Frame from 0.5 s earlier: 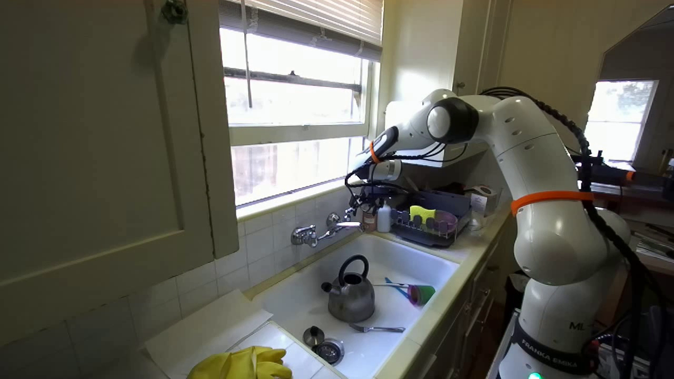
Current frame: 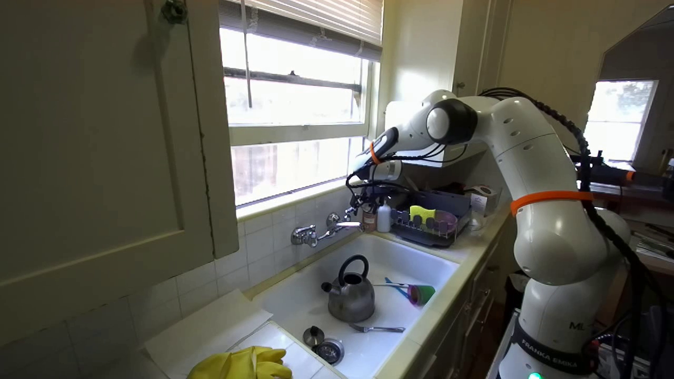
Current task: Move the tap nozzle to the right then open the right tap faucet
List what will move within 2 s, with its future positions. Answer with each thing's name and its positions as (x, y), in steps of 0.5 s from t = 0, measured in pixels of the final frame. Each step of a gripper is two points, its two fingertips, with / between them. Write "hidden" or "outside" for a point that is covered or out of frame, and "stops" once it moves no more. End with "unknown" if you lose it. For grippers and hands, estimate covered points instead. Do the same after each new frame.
gripper: (374, 214)/(356, 215) (378, 207)/(362, 210) (384, 205)/(371, 210) (382, 203)/(370, 209) (374, 204)/(362, 211)

